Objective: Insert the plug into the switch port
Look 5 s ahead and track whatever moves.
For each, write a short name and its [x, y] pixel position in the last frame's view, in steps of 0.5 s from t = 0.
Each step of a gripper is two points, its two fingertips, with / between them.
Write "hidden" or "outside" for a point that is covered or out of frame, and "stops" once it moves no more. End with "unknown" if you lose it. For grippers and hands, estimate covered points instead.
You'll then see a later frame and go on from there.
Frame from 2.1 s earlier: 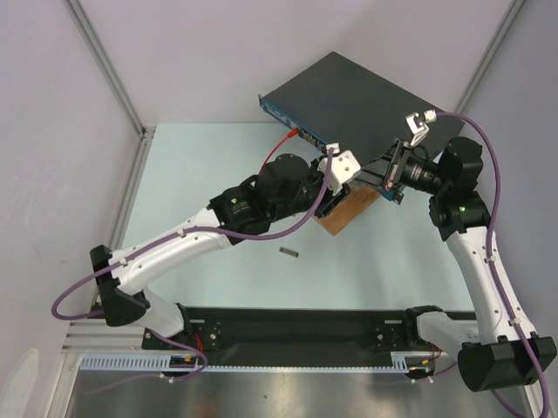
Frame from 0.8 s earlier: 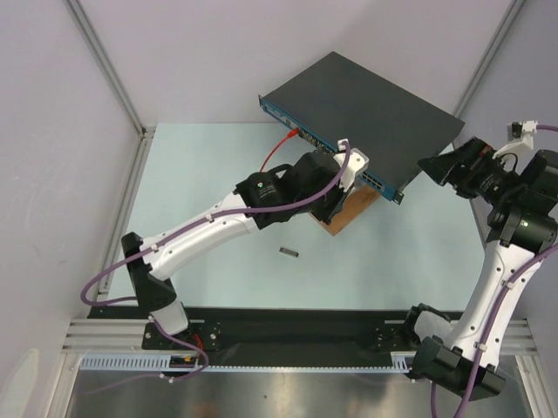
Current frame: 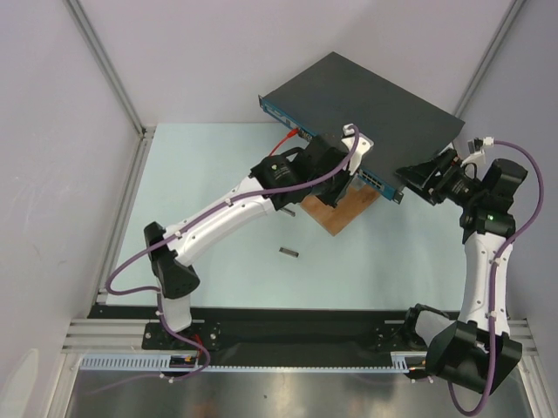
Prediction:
robot's left gripper: [340, 191]/[343, 194] [338, 190]/[341, 192] [339, 186]/[342, 188] [339, 186]/[342, 189] [340, 184]/[342, 187] [341, 183]/[344, 185] [350, 177]/[352, 179] [337, 177]/[350, 187] [325, 187]/[327, 189] [341, 180]/[341, 180] [352, 175]/[352, 175]

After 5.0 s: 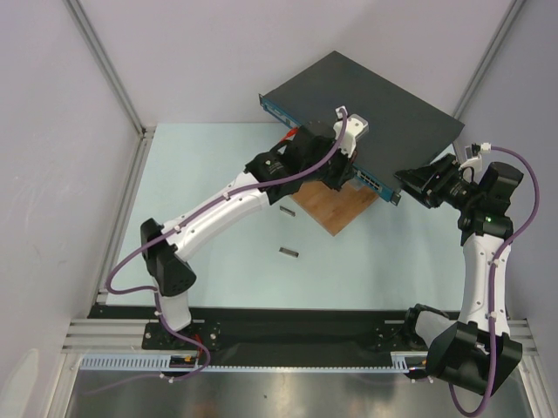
small silver plug module: hidden hidden hidden hidden [274, 192] [274, 192] hidden hidden hidden hidden [275, 251]
red patch cable: [277, 157] [277, 157] [277, 157] [277, 157] [277, 157] [277, 157] [282, 149] [289, 144] [283, 146] [274, 154] [277, 157]
robot's left gripper: [353, 175]/[353, 175] [354, 173]/[354, 173] [356, 172]/[356, 172] [345, 177]/[350, 181] [266, 185]/[277, 194] [249, 214]/[263, 216] [268, 203]/[278, 203] [270, 189]/[279, 189] [268, 195]/[273, 195] [257, 217]/[260, 217] [266, 253]/[268, 254]
robot's right gripper: [396, 175]/[401, 184] [397, 175]/[401, 184] [397, 174]/[402, 184] [398, 174]/[402, 184] [398, 172]/[410, 184] [418, 162]/[434, 172] [424, 164]/[441, 177] [429, 166]/[446, 180] [434, 167]/[451, 180] [434, 166]/[453, 174] [424, 167]/[450, 159]

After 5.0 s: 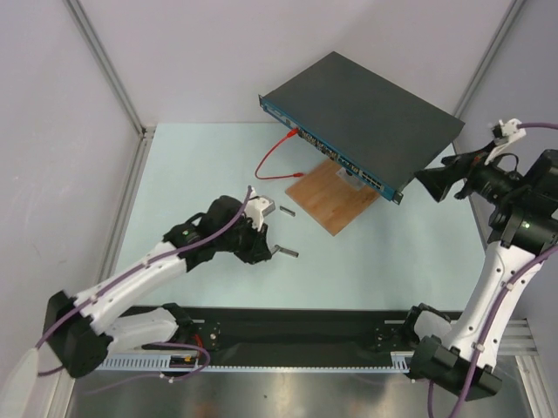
small silver plug module: [275, 251] [290, 270] hidden hidden hidden hidden hidden [284, 202] [310, 194] [329, 192] [330, 177]
robot's left gripper: [268, 255]/[270, 256] [283, 272]/[284, 274] [285, 266]/[285, 267] [288, 261]/[288, 262] [286, 259]/[287, 261] [284, 259]/[285, 262] [284, 255]/[285, 257] [280, 215]/[282, 218] [302, 202]/[304, 205] [323, 197]/[326, 200] [320, 184]/[324, 187]
robot's right gripper: [417, 171]/[442, 159] [347, 225]/[355, 192] [310, 262]/[304, 235] [301, 265]/[295, 247] [295, 254]/[295, 253] [294, 247]/[294, 247] [299, 258]/[292, 230] [324, 234]/[335, 195] [375, 175]/[403, 169] [408, 168]/[426, 184] [407, 166]/[414, 186]

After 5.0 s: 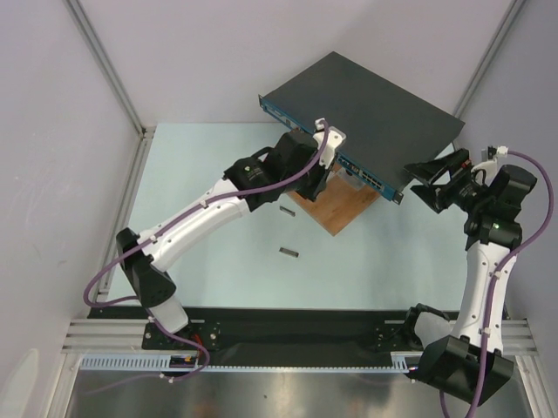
robot's left gripper: [321, 184]/[324, 187] [327, 183]/[330, 186] [325, 179]/[329, 181] stops

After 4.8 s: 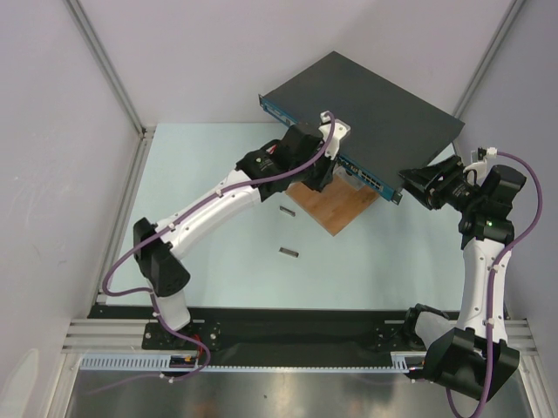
robot's left gripper: [327, 177]/[330, 179] [326, 175]/[329, 177] [328, 176]/[330, 178] [328, 176]/[330, 178] [326, 175]/[329, 177] [327, 175]/[330, 177] [330, 172]/[333, 174] [335, 169]/[338, 171] [337, 167]/[342, 170] [316, 170]/[323, 176] [325, 169]/[325, 169]

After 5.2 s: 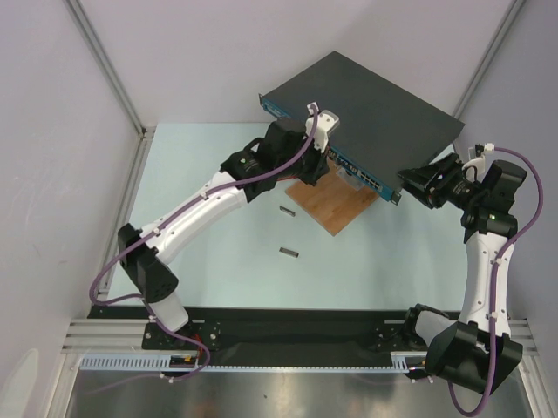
small silver plug module: [289, 253] [289, 253] [289, 253] [289, 253] [289, 253] [289, 253] [288, 252] [288, 252] [287, 251] [283, 233] [270, 179]
robot's left gripper: [328, 170]/[328, 170] [336, 168]/[336, 168] [339, 167]/[339, 167] [339, 167]/[339, 167] [340, 167]/[340, 167] [315, 174]/[318, 177] [285, 224]/[291, 244] [298, 246]/[298, 260] [296, 246]/[296, 256] [291, 253]/[291, 253] [280, 176]/[280, 176]
robot's right gripper: [399, 173]/[403, 184] [399, 173]/[403, 184] [399, 173]/[403, 184] [399, 173]/[403, 184] [400, 172]/[403, 183] [401, 171]/[405, 184] [413, 169]/[424, 183] [421, 173]/[438, 183] [420, 177]/[438, 185] [422, 176]/[444, 179] [389, 165]/[413, 157]

